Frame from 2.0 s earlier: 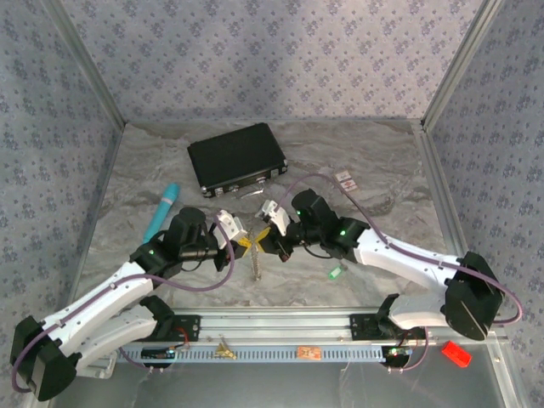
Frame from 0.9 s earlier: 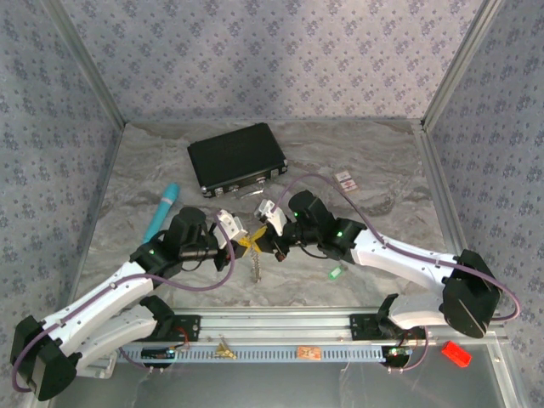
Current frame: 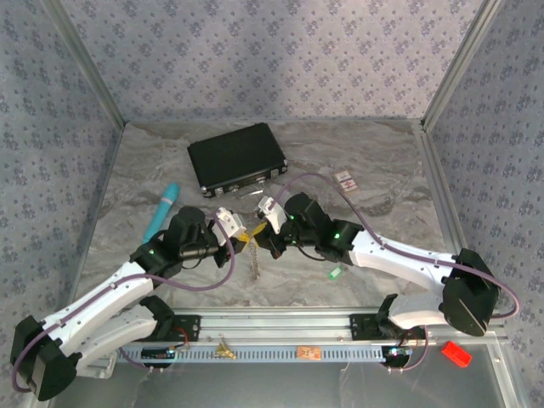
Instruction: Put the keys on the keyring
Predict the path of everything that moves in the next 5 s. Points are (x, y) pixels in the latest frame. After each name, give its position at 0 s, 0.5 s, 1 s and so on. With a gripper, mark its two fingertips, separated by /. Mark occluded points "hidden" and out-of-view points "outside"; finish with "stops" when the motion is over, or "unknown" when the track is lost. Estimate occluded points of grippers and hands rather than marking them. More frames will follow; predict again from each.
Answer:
key with yellow tag: hidden hidden hidden hidden (288, 252) (286, 252) (286, 253) (286, 253) (286, 251) (286, 241) hidden
robot's right gripper: (253, 235)/(253, 235) (254, 233)/(254, 233) (256, 232)/(256, 232) (289, 240)/(289, 240) (289, 245)/(289, 245) (284, 244)/(284, 244) (284, 246)/(287, 244) (285, 248)/(288, 246) (285, 246)/(285, 246) (282, 229)/(283, 228) (273, 233)/(273, 233)

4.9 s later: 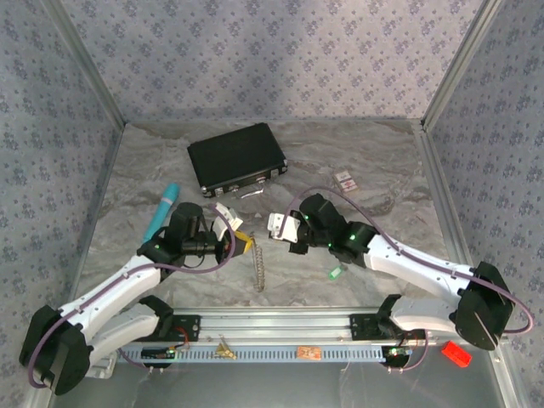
robot's right gripper: (276, 231)/(276, 231) (266, 241)/(266, 241) (260, 241)/(260, 241) (257, 242)/(257, 241) (258, 239)/(258, 239) (258, 240)/(258, 239) (258, 241)/(258, 240) (258, 241)/(258, 241) (258, 241)/(258, 241) (256, 237)/(256, 237) (260, 245)/(260, 244)

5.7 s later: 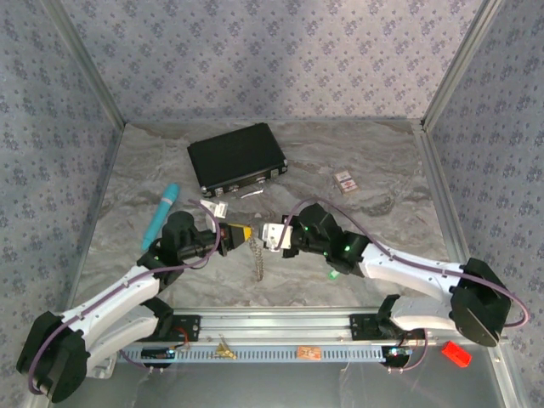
large metal keyring: (258, 247) (258, 245) (258, 245) (258, 245) (258, 246) (258, 246) (258, 247) (258, 249) (258, 256) (259, 260) (259, 262)
key with yellow tag: hidden hidden hidden hidden hidden hidden hidden (271, 244) (282, 257) (290, 266) (291, 266)
robot's right gripper: (264, 231)/(264, 231) (258, 231)/(259, 231) (257, 228)/(257, 227) (258, 229)/(258, 228) (257, 231)/(257, 231) (257, 230)/(257, 230) (258, 231)/(258, 230) (259, 241)/(259, 241) (282, 251)/(282, 250) (287, 261)/(291, 258) (271, 243)/(273, 234)

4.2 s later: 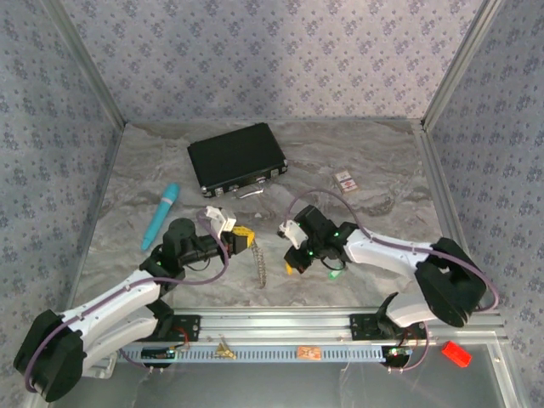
robot's left gripper: (253, 234)/(253, 234) (255, 234)/(255, 234) (259, 239)/(259, 239) (260, 241)/(260, 241) (260, 241)/(260, 241) (256, 236)/(259, 244) (254, 240)/(257, 248) (257, 246)/(257, 249) (258, 245)/(258, 245) (259, 245)/(259, 245) (256, 240)/(258, 247)
robot's right gripper: (287, 260)/(287, 260) (281, 248)/(286, 241) (268, 245)/(268, 236) (262, 244)/(262, 239) (262, 245)/(262, 240) (262, 244)/(262, 244) (263, 247)/(263, 246) (259, 247)/(259, 247) (266, 249)/(266, 238) (259, 244)/(259, 242) (260, 245)/(260, 245)

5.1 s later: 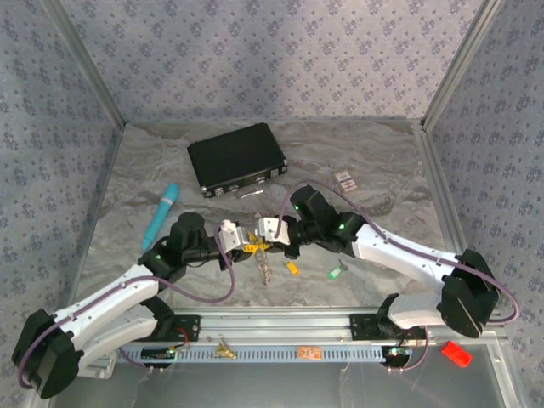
robot's right gripper: (260, 246)/(260, 246) (262, 250)/(261, 241) (263, 248)/(262, 242) (261, 248)/(261, 246) (260, 247)/(260, 247) (265, 251)/(264, 240) (287, 243)/(292, 232) (291, 252)/(300, 248) (281, 256)/(292, 253) (275, 260)/(285, 258) (290, 270)/(298, 267)

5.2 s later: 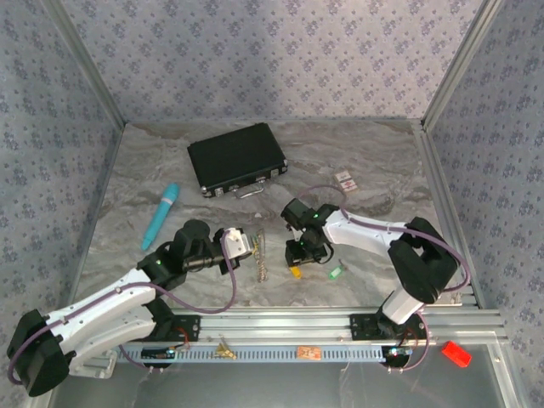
key with yellow tag: (294, 269) (294, 269) (293, 269) (293, 267) (293, 265) (294, 265) hidden hidden (311, 255) stops
robot's right gripper: (292, 264)/(302, 263) (283, 265)/(295, 269) (284, 266)/(292, 269) (290, 260)/(291, 260) (289, 262)/(291, 262) (290, 261)/(290, 261) (286, 235)/(286, 235) (300, 253)/(300, 253) (303, 257)/(306, 256) (304, 256)/(305, 256) (295, 240)/(295, 240)

